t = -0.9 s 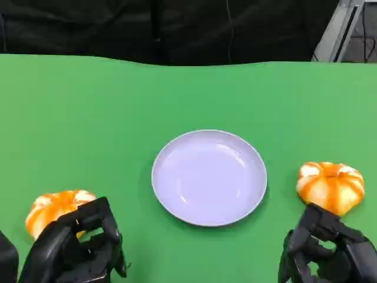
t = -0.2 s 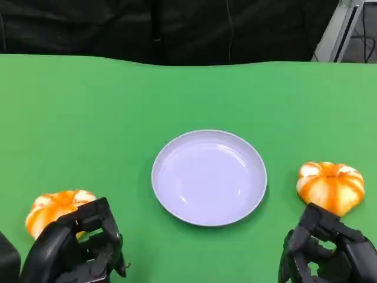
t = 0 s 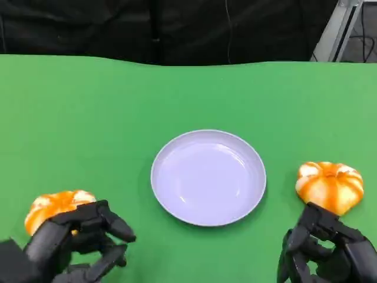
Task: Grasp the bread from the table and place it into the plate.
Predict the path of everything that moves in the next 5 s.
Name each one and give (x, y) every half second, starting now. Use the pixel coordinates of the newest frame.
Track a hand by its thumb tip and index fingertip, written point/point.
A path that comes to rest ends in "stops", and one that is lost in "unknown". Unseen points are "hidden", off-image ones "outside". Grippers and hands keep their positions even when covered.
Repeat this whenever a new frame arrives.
orange striped bread: (62, 219) (62, 219) (62, 219) (62, 219) (62, 219) (62, 219) (63, 218) (64, 216) (67, 212) (82, 189) (115, 156)
left robot hand: (125, 246)/(135, 238) (92, 260)/(103, 193) (51, 250)/(58, 181) (62, 249)/(69, 187) (67, 250)/(75, 195) (59, 247)/(67, 197) (60, 246)/(70, 200) (64, 243)/(74, 199) (73, 240)/(77, 197) (91, 216)/(87, 176) (124, 183)/(118, 143)

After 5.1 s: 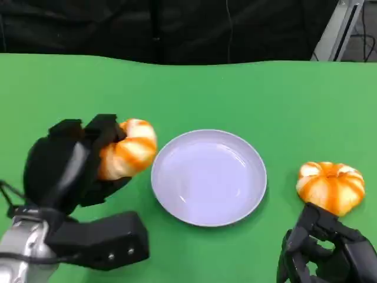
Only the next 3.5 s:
orange striped bread: (123, 150) (179, 141) (204, 159) (233, 155) (234, 175) stops
left robot hand: (131, 177)/(125, 136) (183, 169)/(182, 126) (201, 183)/(207, 147) (219, 202)/(232, 151) (225, 204)/(236, 138) (219, 198)/(227, 132) (193, 200)/(198, 147) (137, 228)/(136, 216)

